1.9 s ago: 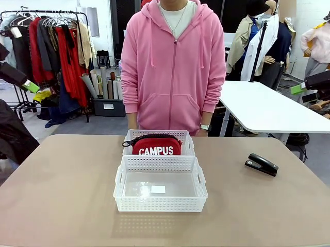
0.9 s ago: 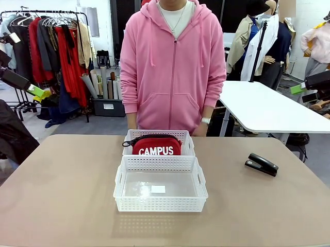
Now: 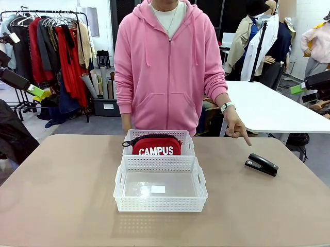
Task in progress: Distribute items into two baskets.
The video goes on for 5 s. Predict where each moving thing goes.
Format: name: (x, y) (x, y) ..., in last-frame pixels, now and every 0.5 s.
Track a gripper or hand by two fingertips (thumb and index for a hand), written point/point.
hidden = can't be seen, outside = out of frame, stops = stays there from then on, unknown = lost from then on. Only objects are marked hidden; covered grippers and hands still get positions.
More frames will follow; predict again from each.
hand on the left: (130, 138)/(128, 146) (124, 139)/(122, 146) (123, 139)/(121, 147) (123, 139)/(121, 147) (126, 139)/(124, 147) (130, 139)/(127, 147) stops
robot's right gripper: (300, 100)/(290, 91) (300, 100)/(290, 91) (300, 100)/(290, 91) (296, 105)/(285, 98) (290, 123)/(279, 125) (284, 132)/(278, 140) (281, 133)/(278, 144) (281, 138)/(278, 150) (277, 146)/(275, 158) (271, 154)/(268, 166) (268, 158)/(265, 170)

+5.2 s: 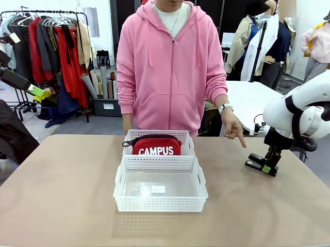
black stapler: (262, 165) (262, 165) (262, 165) (262, 165) (262, 162) (260, 148) (261, 132) (263, 122) (265, 111) stops
hand on the left: (131, 139)/(128, 147) (131, 139)/(128, 147) (131, 139)/(128, 147) (131, 139)/(128, 147) (131, 139)/(128, 147) (130, 139)/(128, 147) (131, 139)/(128, 146) (131, 139)/(128, 146) (131, 138)/(128, 146) (154, 121)/(154, 127) (162, 117)/(159, 130)
hand on the right: (227, 136)/(245, 147) (226, 135)/(243, 146) (216, 136)/(229, 146) (200, 138)/(205, 146) (192, 140)/(195, 147) stops
robot's right gripper: (267, 158)/(264, 170) (266, 159)/(263, 170) (264, 163)/(262, 170) (263, 165)/(262, 168) (263, 164)/(262, 168) (262, 148)/(261, 152) (259, 130)/(258, 133) (264, 113)/(263, 117) stops

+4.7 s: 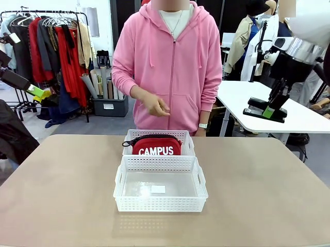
black stapler: (265, 110) (265, 110) (261, 113) (257, 115) (253, 118) (235, 131) (206, 145) (181, 160) (168, 173) (169, 176) (168, 180)
hand on the left: (169, 110)/(170, 115) (158, 121)/(152, 139) (158, 123)/(152, 140) (157, 124)/(151, 141) (157, 125)/(151, 142) (157, 128)/(151, 144) (156, 131)/(150, 147) (155, 134)/(148, 150) (154, 135)/(146, 153) (156, 136)/(149, 154) (158, 137)/(150, 154)
robot's right gripper: (266, 112)/(265, 116) (266, 112)/(265, 116) (266, 112)/(265, 116) (265, 112)/(264, 116) (253, 119)/(254, 124) (233, 132)/(234, 138) (209, 141)/(208, 147) (182, 160)/(181, 167) (169, 173)/(169, 180) (167, 176)/(169, 183) (169, 178)/(170, 185)

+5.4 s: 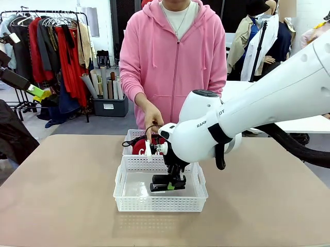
hand on the left: (156, 129)/(150, 146) (151, 127)/(145, 135) (133, 134)/(129, 141) (134, 140)/(131, 146) (135, 141)/(132, 148) stops
robot's right gripper: (169, 182)/(170, 188) (169, 182)/(170, 188) (169, 177)/(171, 189) (172, 167)/(174, 185) (174, 163)/(175, 182) (174, 165)/(175, 183) (173, 165)/(175, 183) (184, 151)/(181, 168) (223, 131)/(215, 142) (261, 107)/(251, 106) (278, 97)/(268, 91)

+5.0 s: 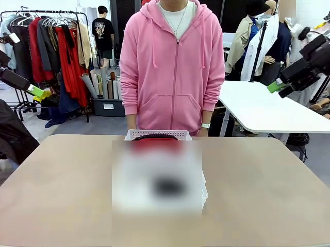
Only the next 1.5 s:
robot's right gripper: (278, 97)/(268, 91) (288, 101)/(278, 95) (295, 107)/(286, 101) (295, 107)/(285, 102)

